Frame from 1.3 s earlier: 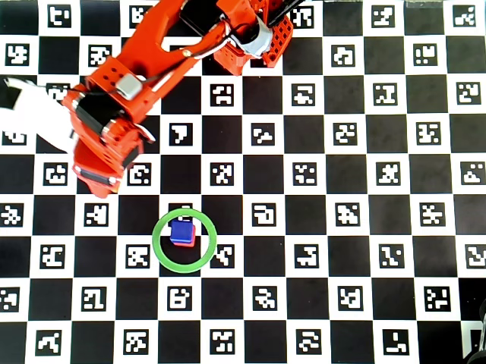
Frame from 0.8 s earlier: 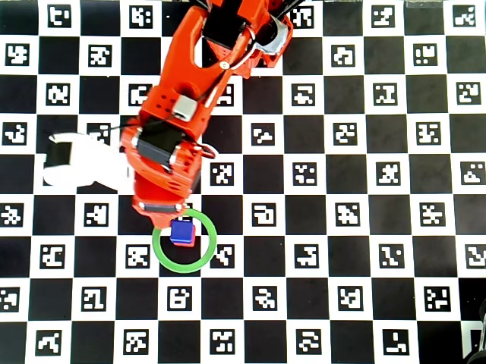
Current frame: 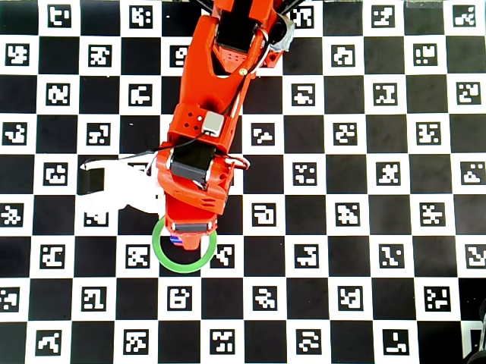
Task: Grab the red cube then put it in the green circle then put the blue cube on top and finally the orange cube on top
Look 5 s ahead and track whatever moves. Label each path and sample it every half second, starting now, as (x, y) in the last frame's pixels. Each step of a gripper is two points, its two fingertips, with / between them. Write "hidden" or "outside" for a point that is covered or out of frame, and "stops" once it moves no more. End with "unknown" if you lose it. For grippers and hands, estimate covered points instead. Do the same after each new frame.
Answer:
red robot gripper: (191, 240)/(193, 221) (186, 241)/(189, 222) (182, 242)/(185, 222) (180, 241)/(183, 221) (179, 243)/(182, 221) (178, 246)/(182, 221) (174, 273)/(181, 220) (173, 274)/(181, 215) (186, 231)/(194, 179) (198, 189)/(207, 144) (217, 161)/(217, 140)

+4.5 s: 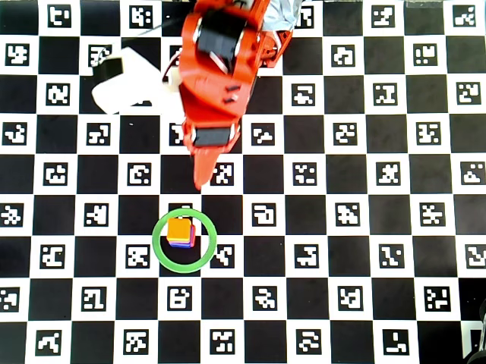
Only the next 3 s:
red robot gripper: (198, 189)/(207, 144) (217, 161)/(217, 140) (237, 139)/(230, 138) (245, 138)/(238, 139) (243, 135)/(236, 135) stops

